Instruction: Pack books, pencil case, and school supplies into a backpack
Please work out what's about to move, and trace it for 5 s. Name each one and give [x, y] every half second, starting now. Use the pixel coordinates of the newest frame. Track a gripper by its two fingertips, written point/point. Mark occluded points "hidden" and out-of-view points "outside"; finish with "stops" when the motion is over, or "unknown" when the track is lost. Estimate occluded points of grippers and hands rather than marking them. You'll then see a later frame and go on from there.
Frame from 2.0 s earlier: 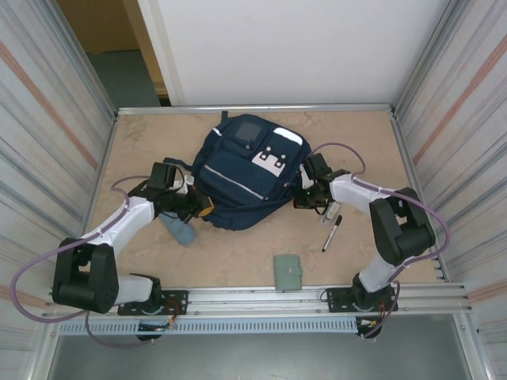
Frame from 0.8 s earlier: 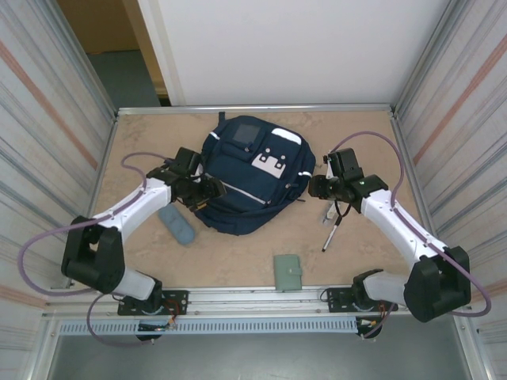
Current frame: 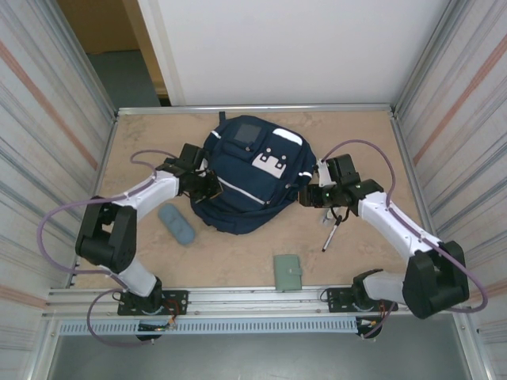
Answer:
navy blue backpack: [253, 174] [245, 172] [243, 171] [243, 173] [245, 175] [247, 178] [249, 180] [252, 180] [252, 180] [254, 180] [257, 181]
robot's left gripper: [218, 190]/[218, 190] [218, 171]/[218, 171] [217, 169]/[217, 169] [213, 167]/[213, 166] [210, 171]/[210, 171] [210, 172]/[210, 172] [209, 170]/[209, 170] [213, 172]/[213, 172] [213, 172]/[213, 172] [215, 175]/[215, 175] [216, 180]/[222, 170]
robot's right gripper: [302, 195]/[313, 195] [289, 178]/[299, 176] [284, 187]/[289, 185] [285, 187]/[285, 187] [283, 199]/[284, 198] [274, 200]/[275, 200] [263, 211]/[265, 210] [265, 208]/[266, 208] [250, 214]/[252, 213] [233, 222]/[237, 220] [242, 208]/[249, 205]

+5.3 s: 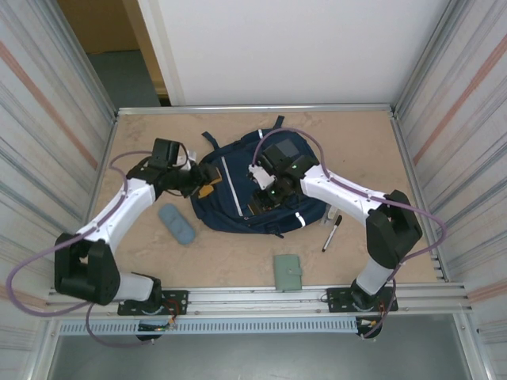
navy blue backpack: [258, 181] [261, 181] [261, 181] [267, 175] [273, 168] stops
robot's left gripper: [211, 187]/[220, 178] [203, 207]/[212, 199] [189, 208]/[198, 199] [205, 202]/[213, 194] [226, 200]/[235, 193] [219, 199]/[227, 194] [228, 191]/[237, 188] [245, 196]/[256, 196] [249, 194]/[260, 193] [250, 191]/[261, 193] [258, 194]/[266, 201]
robot's right gripper: [253, 207]/[260, 204] [230, 214]/[241, 206] [219, 202]/[230, 196] [229, 192]/[229, 192] [248, 163]/[248, 163] [249, 162]/[249, 162] [250, 157]/[250, 157] [247, 159]/[247, 159] stops

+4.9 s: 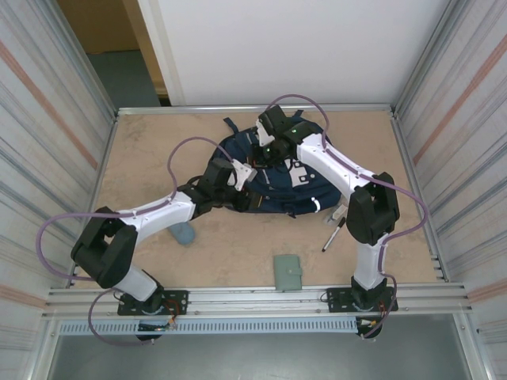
navy blue backpack: [274, 166] [269, 167] [269, 167] [268, 167] [268, 167] [267, 167] [266, 168] [267, 171] [268, 174] [266, 176] [264, 179]
robot's left gripper: [252, 192]/[261, 197] [267, 193]/[271, 201] [255, 191]/[259, 199] [256, 188]/[260, 195] [256, 188]/[260, 191] [259, 190]/[259, 190] [245, 192]/[246, 192] [217, 183]/[217, 183] [211, 187]/[211, 188] [210, 186]/[210, 187] [206, 185]/[214, 188]
robot's right gripper: [250, 163]/[250, 163] [243, 156]/[243, 156] [243, 157]/[243, 157] [243, 156]/[243, 156] [240, 158]/[240, 158] [243, 160]/[243, 160] [248, 162]/[248, 162] [246, 173]/[246, 173] [253, 185]/[253, 185] [266, 192]/[266, 192] [267, 199]/[267, 199]

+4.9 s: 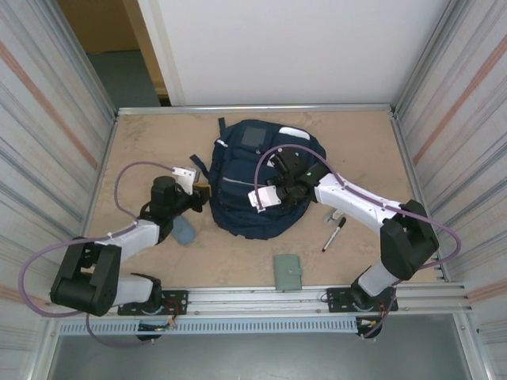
navy blue backpack: [265, 178] [262, 184] [262, 184] [261, 185] [261, 187] [263, 188] [266, 188] [267, 188] [269, 188] stops
robot's left gripper: [205, 184]/[208, 185] [217, 198]/[225, 200] [221, 209]/[230, 210] [226, 211]/[230, 211] [226, 210]/[226, 210] [234, 214]/[235, 215] [250, 215]/[250, 215] [250, 213]/[250, 213] [226, 205]/[227, 205] [220, 193]/[226, 193] [235, 211]/[243, 215]
robot's right gripper: [267, 197]/[267, 197] [270, 195]/[270, 195] [271, 187]/[271, 187] [272, 188]/[272, 188] [274, 187]/[274, 187] [278, 196]/[276, 185] [264, 220]/[264, 194] [268, 204]/[268, 203] [271, 206]/[271, 205] [273, 209]/[273, 208] [275, 209]/[275, 208]

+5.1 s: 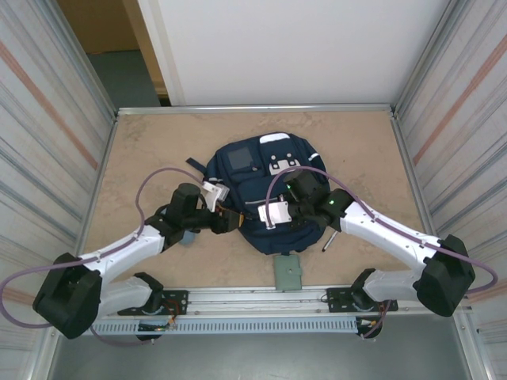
navy blue backpack: [270, 192] [270, 192] [269, 192] [267, 193] [265, 192] [263, 192] [264, 192] [262, 188] [259, 182] [257, 177] [257, 177]
robot's left gripper: [234, 213]/[242, 216] [242, 216]/[247, 219] [239, 206]/[240, 206] [225, 189]/[225, 189] [207, 185]/[213, 184] [212, 195]/[222, 192] [231, 210]/[242, 206] [232, 209]/[242, 204] [224, 175]/[232, 170] [225, 166]/[232, 160] [216, 188]/[226, 181]
robot's right gripper: [275, 209]/[275, 208] [275, 208]/[275, 207] [276, 206]/[276, 205] [272, 206]/[272, 205] [259, 217]/[259, 205] [276, 189]/[304, 174] [296, 202]/[313, 206] [289, 206]/[298, 209] [278, 181]/[285, 185] [274, 173]/[284, 177] [276, 182]/[289, 185]

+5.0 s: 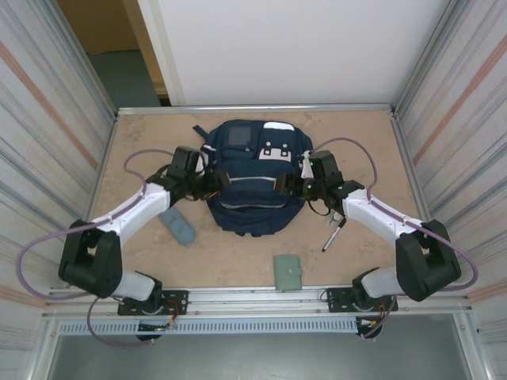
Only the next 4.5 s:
navy blue backpack: [257, 177] [253, 177] [253, 177] [253, 177] [253, 176] [252, 178] [249, 184] [246, 191] [246, 187] [248, 187]
light blue pencil case: [177, 223] [177, 223] [177, 223] [172, 226] [180, 225] [190, 210] [202, 195] [223, 187] [237, 177] [241, 179]
robot's left gripper: [216, 187]/[227, 181] [183, 220]/[201, 207] [161, 239]/[187, 224] [163, 236]/[180, 227] [176, 235]/[191, 229] [184, 221]/[199, 214] [200, 203]/[213, 195] [222, 196]/[234, 186] [234, 183]/[245, 171] [227, 188]/[239, 173]
robot's right gripper: [276, 182]/[289, 185] [255, 206]/[271, 201] [239, 227]/[255, 216] [245, 204]/[263, 194] [253, 207]/[264, 191] [253, 190]/[254, 189] [254, 174]/[255, 173] [248, 167]/[249, 166] [251, 166]/[252, 166] [256, 166]/[257, 166]

